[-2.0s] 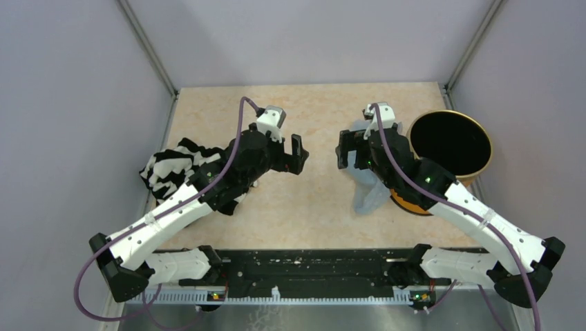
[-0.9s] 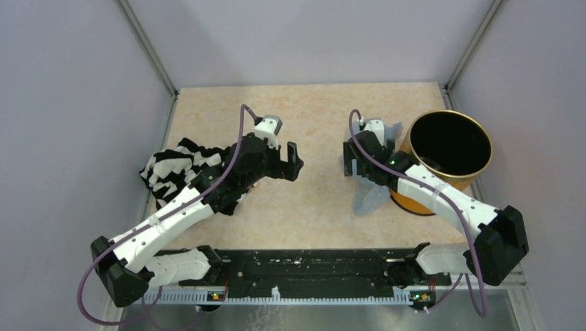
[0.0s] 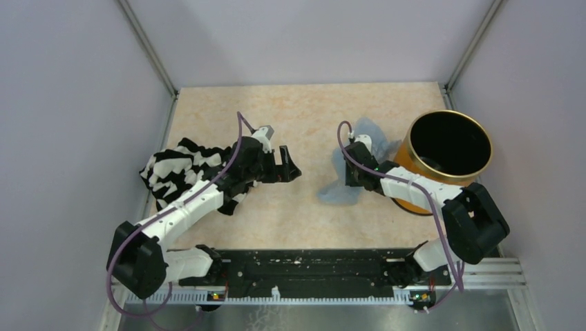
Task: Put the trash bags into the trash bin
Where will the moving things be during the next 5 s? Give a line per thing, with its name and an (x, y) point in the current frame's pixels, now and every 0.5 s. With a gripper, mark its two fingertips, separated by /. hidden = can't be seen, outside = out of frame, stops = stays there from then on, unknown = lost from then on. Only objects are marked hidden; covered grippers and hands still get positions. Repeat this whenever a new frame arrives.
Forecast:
translucent blue plastic bag: (359, 163) (326, 172) (327, 177) (327, 177) (325, 172) (321, 170) (314, 166) (312, 158) (311, 154) (314, 152) (343, 159)
robot's left gripper: (278, 172)/(300, 171) (283, 173)/(303, 168) (300, 182)/(314, 176) (309, 184)/(309, 184) (310, 178)/(310, 178) (298, 170)/(298, 170) (277, 158)/(277, 157) (271, 141)/(286, 138) (256, 113)/(278, 120) (261, 110)/(283, 116) (298, 130)/(308, 149)
robot's right gripper: (348, 178)/(352, 178) (323, 188)/(323, 188) (325, 194)/(326, 194) (325, 211)/(345, 202) (315, 216)/(339, 210) (338, 220)/(338, 220) (349, 212)/(349, 212) (335, 176)/(335, 176) (336, 151)/(336, 151) (351, 143)/(351, 143) (331, 138)/(331, 138)

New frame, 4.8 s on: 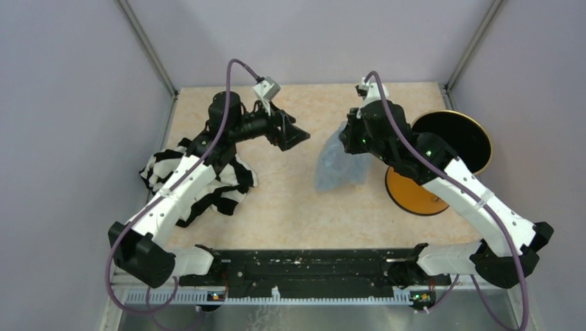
translucent blue plastic bag: (344, 160) (342, 159) (339, 157) (336, 155) (323, 156) (308, 158) (301, 155) (294, 149) (292, 147) (289, 136) (334, 43)
robot's left gripper: (294, 118)/(308, 133) (301, 143)/(309, 161) (313, 153)/(320, 164) (305, 152)/(316, 162) (314, 152)/(314, 152) (266, 130)/(266, 130) (265, 132)/(265, 132) (246, 134)/(246, 134) (242, 139)/(242, 139) (244, 140)/(244, 140) (274, 51)/(274, 51)
robot's right gripper: (341, 135)/(341, 135) (325, 138)/(325, 138) (316, 140)/(316, 140) (314, 140)/(314, 140) (300, 134)/(318, 131) (308, 143)/(329, 138) (296, 159)/(314, 149) (319, 176)/(339, 168) (327, 171)/(345, 167) (327, 161)/(327, 161) (381, 32)/(381, 32)

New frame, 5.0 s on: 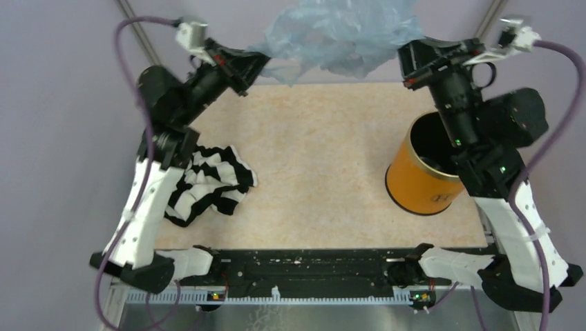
translucent blue plastic bag: (339, 34) (297, 130) (290, 62) (301, 118) (305, 111) (300, 129) (294, 152) (282, 140) (270, 128) (258, 135) (250, 136)
robot's left gripper: (271, 51)/(271, 51) (274, 145)/(274, 145) (253, 52)/(253, 52) (274, 140)/(274, 140) (273, 115)/(273, 115) (239, 53)/(239, 53) (244, 134)/(244, 134) (240, 99)/(240, 99) (231, 83)/(231, 83) (229, 81)/(229, 81) (222, 73)/(222, 73)
robot's right gripper: (385, 33)/(385, 33) (325, 146)/(325, 146) (400, 43)/(400, 43) (328, 134)/(328, 134) (336, 118)/(336, 118) (399, 49)/(399, 49) (298, 177)/(298, 177) (337, 106)/(337, 106) (330, 120)/(347, 117) (359, 123)/(388, 120) (394, 147)/(419, 148)

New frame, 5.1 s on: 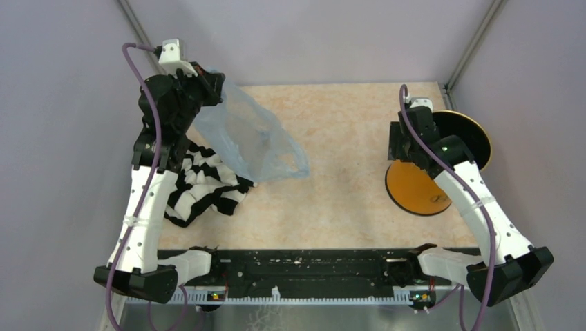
translucent blue plastic bag: (248, 135) (249, 138) (247, 138) (245, 138) (242, 139) (241, 138) (239, 137) (239, 138) (237, 118) (286, 86) (315, 86)
orange trash bin with gold rim: (439, 162) (426, 167) (389, 164) (359, 162) (348, 163) stops
robot's left gripper: (222, 73)/(222, 73) (221, 73)/(221, 73) (220, 72)/(220, 72) (219, 72)/(219, 72) (218, 71)/(218, 71) (218, 70)/(218, 70) (214, 70)/(214, 70) (211, 70)/(211, 70) (214, 44)/(214, 44) (243, 23)/(243, 23) (277, 41)/(277, 41)
robot's right gripper: (395, 150)/(413, 151) (390, 148)/(390, 148) (351, 153)/(351, 153) (320, 157)/(321, 157) (301, 155)/(313, 152) (295, 152)/(311, 146) (290, 157)/(307, 148) (293, 159)/(300, 155) (299, 109)/(299, 109) (346, 41)/(346, 41) outside

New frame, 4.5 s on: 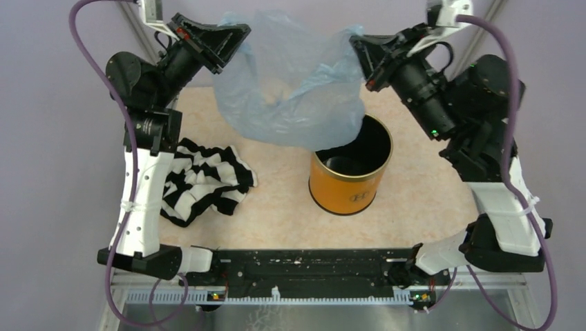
translucent blue plastic bag: (289, 84) (316, 86) (343, 88) (365, 91) (361, 102) (354, 119) (356, 133) (348, 133) (346, 138) (347, 139) (336, 138)
robot's left gripper: (248, 25)/(248, 25) (277, 42)/(277, 42) (279, 54)/(279, 54) (276, 67)/(276, 67) (282, 65)/(282, 65) (289, 59)/(289, 59) (278, 57)/(278, 57) (277, 61)/(277, 61) stops
robot's right gripper: (353, 36)/(353, 36) outside outside outside (399, 11)/(399, 11) (335, 44)/(353, 38) (366, 72)/(401, 61) (385, 104)/(416, 92) (408, 150)/(439, 143) (412, 177)/(433, 174) (376, 142)/(396, 141)

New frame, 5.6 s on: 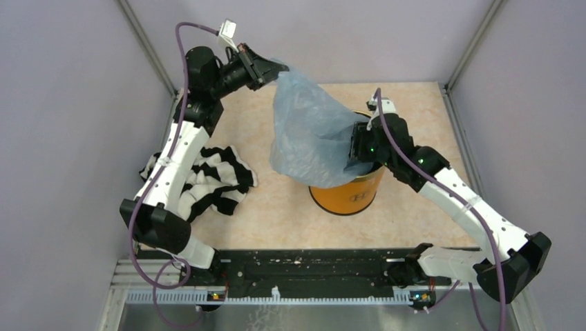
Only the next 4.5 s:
translucent blue plastic bag: (318, 134) (318, 132) (317, 131) (317, 128) (320, 124) (320, 124) (320, 123) (320, 122) (326, 124) (335, 126)
robot's left gripper: (287, 67)/(287, 67) (294, 72)/(294, 72) (296, 72)/(296, 72) (298, 73)/(298, 73) (298, 74)/(298, 74) (302, 77)/(302, 77) (304, 75)/(304, 75) (308, 77)/(308, 77) stops
robot's right gripper: (348, 146)/(359, 146) (357, 146)/(376, 147) (356, 133)/(377, 130) (357, 149)/(365, 148) (361, 135)/(381, 133) (331, 141)/(352, 126) (324, 134)/(325, 133) (322, 144)/(345, 125) (318, 141)/(324, 135) (362, 137)/(362, 137)

